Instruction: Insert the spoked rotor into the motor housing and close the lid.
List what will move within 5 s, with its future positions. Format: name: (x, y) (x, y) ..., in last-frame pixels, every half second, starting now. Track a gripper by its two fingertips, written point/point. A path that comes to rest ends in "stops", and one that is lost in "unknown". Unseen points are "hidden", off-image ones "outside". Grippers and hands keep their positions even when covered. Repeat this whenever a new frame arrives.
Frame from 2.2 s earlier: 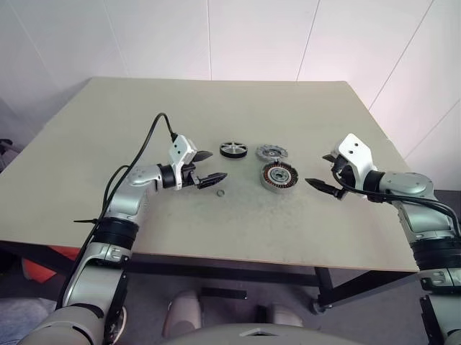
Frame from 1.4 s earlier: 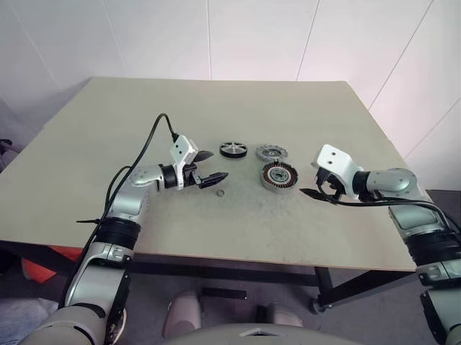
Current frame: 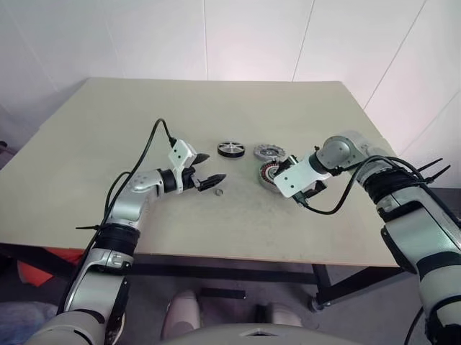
motor housing with copper coils: (277, 176) (273, 177) (260, 185) (256, 189) (256, 190) (255, 190) (256, 191) (261, 193) (263, 194) (265, 194) (267, 195)
grey motor lid: (269, 152) (266, 153) (251, 161) (246, 164) (245, 164) (244, 165) (246, 166) (251, 167) (253, 168) (255, 168) (258, 169)
spoked rotor: (231, 149) (229, 149) (229, 149) (229, 149) (230, 149) (229, 149) (230, 150) (236, 152) (238, 152) (240, 152) (242, 152)
small metal ring: (219, 192) (216, 192) (217, 192) (218, 192) (218, 192) (217, 192) (218, 193) (223, 194) (225, 194) stops
left gripper: (210, 156)/(226, 175) (210, 155)/(226, 174) (211, 155)/(227, 175) (209, 155)/(225, 174) (207, 169)/(221, 189) (205, 179)/(218, 200) (207, 182)/(221, 204) (215, 188)/(228, 208) (219, 188)/(231, 207) (224, 188)/(234, 205) (227, 188)/(236, 203)
right gripper: (274, 172)/(292, 199) (274, 171)/(284, 193) (262, 176)/(271, 201) (256, 180)/(270, 208) (271, 139)/(269, 169) (304, 119)/(283, 140) (309, 146)/(286, 162) (295, 175)/(277, 191) (297, 172)/(277, 188) (298, 169)/(278, 186) (299, 167)/(278, 183)

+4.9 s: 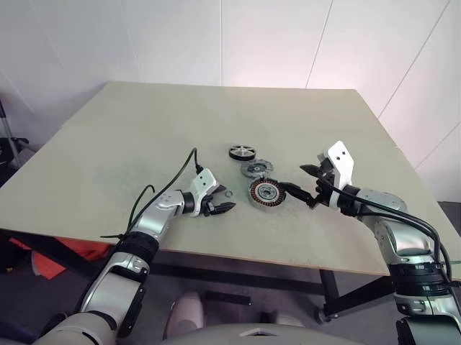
small metal ring: (228, 194) (230, 194) (232, 191) (236, 176) (251, 183) (266, 189) (268, 191) stops
left gripper: (227, 188)/(236, 203) (229, 188)/(236, 200) (232, 187)/(235, 192) (236, 172)/(239, 175) (250, 178)/(254, 182) (265, 183)/(268, 189) (268, 186)/(271, 193) (266, 183)/(270, 196) (253, 175)/(259, 186) (236, 168)/(244, 177) (225, 163)/(234, 171)
right gripper: (299, 167)/(278, 183) (300, 167)/(280, 183) (301, 166)/(281, 182) (300, 165)/(279, 182) (306, 165)/(285, 180) (313, 164)/(290, 178) (314, 163)/(290, 177) (313, 165)/(290, 178) (298, 170)/(283, 179) (281, 177)/(274, 182) (269, 182)/(267, 184)

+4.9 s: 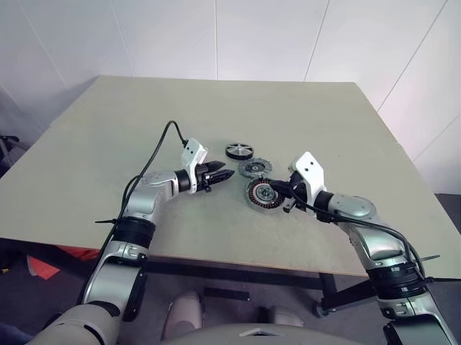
left gripper: (226, 163)/(235, 171) (222, 164)/(231, 171) (220, 163)/(230, 170) (220, 163)/(230, 170) (219, 163)/(228, 170) (219, 157)/(220, 159) (236, 143)/(236, 147) (243, 142)/(240, 150) (241, 147)/(238, 154) (238, 149)/(236, 153) (234, 144)/(233, 149)
right gripper: (270, 181)/(269, 183) (262, 185)/(261, 188) (257, 183)/(256, 185) (261, 179)/(260, 181) (262, 185)/(261, 188) (269, 164)/(267, 166) (272, 165)/(271, 167) (276, 165)/(274, 167) (277, 164)/(275, 166) (278, 162)/(277, 164) (281, 159)/(279, 161)

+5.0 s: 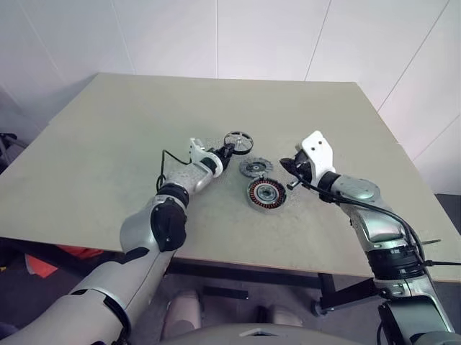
motor housing with copper coils: (267, 195) (267, 195) (267, 195) (267, 195) (269, 196) (259, 194) (256, 195) (254, 196) (255, 197) (253, 196) (249, 194)
spoked rotor: (238, 143) (258, 147) (279, 177) (272, 188) (270, 191) (260, 190) (256, 192) (254, 193) (255, 194) (253, 194) (250, 192)
left gripper: (234, 144)/(233, 149) (251, 148)/(249, 152) (272, 176)/(270, 180) (266, 185)/(264, 189) (268, 181)/(264, 192) (250, 175)/(249, 183) (246, 168)/(244, 173) (242, 161)/(241, 164) (227, 155)/(224, 158) (224, 156)/(222, 160) (227, 164)/(226, 167)
right gripper: (281, 159)/(279, 161) (346, 155)/(343, 157) (352, 160)/(349, 162) (352, 160)/(349, 162) (352, 161)/(349, 163) (344, 153)/(341, 155) (305, 161)/(303, 163) (272, 167)/(271, 170) (252, 184)/(251, 187) (263, 177)/(265, 184) (277, 172)/(291, 194)

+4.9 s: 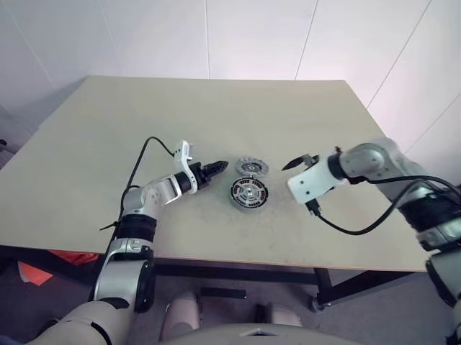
motor housing with copper coils: (249, 195) (252, 193) (251, 188) (249, 182) (236, 182) (232, 181) (235, 181) stops
grey motor lid: (252, 167) (256, 166) (263, 166) (277, 171) (270, 177) (268, 180) (271, 182) stops
spoked rotor: (249, 193) (252, 191) (252, 186) (250, 180) (237, 179) (233, 178) (236, 178) stops
left gripper: (228, 162)/(227, 165) (222, 170)/(220, 173) (221, 169)/(220, 172) (221, 168)/(220, 172) (220, 168)/(219, 171) (216, 167)/(215, 170) (217, 168)/(215, 171) (221, 170)/(219, 174) stops
right gripper: (282, 170)/(295, 191) (258, 182)/(272, 203) (261, 183)/(272, 199) (263, 186)/(270, 194) (252, 178)/(261, 194) (244, 167)/(250, 186) (241, 146)/(238, 164) (275, 167)/(273, 177) (297, 182)/(297, 185) (283, 181)/(283, 185) (278, 178)/(278, 182)

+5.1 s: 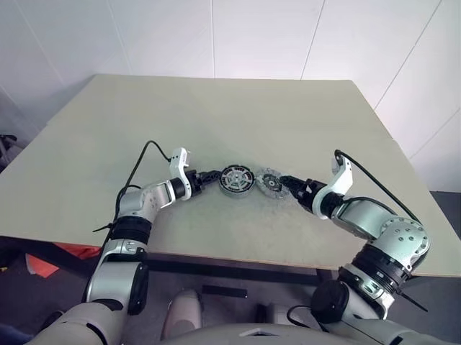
grey motor lid: (272, 183) (270, 182) (265, 180) (264, 172) (264, 170) (263, 168) (261, 166) (238, 164) (230, 174) stops
left gripper: (222, 172)/(220, 175) (220, 172)/(219, 175) (217, 172)/(215, 175) (218, 172)/(217, 175) (218, 172)/(216, 175) (218, 172)/(216, 175) (218, 172)/(216, 175) (211, 171)/(209, 174) (200, 167)/(199, 170) stops
right gripper: (279, 178)/(280, 181) (279, 184)/(280, 187) (272, 178)/(273, 182) (258, 163)/(260, 172) (259, 157)/(264, 172) (256, 151)/(263, 170) (252, 144)/(261, 167) (233, 138)/(240, 152) (235, 147)/(229, 158) (239, 159)/(219, 174) (238, 162)/(218, 181)

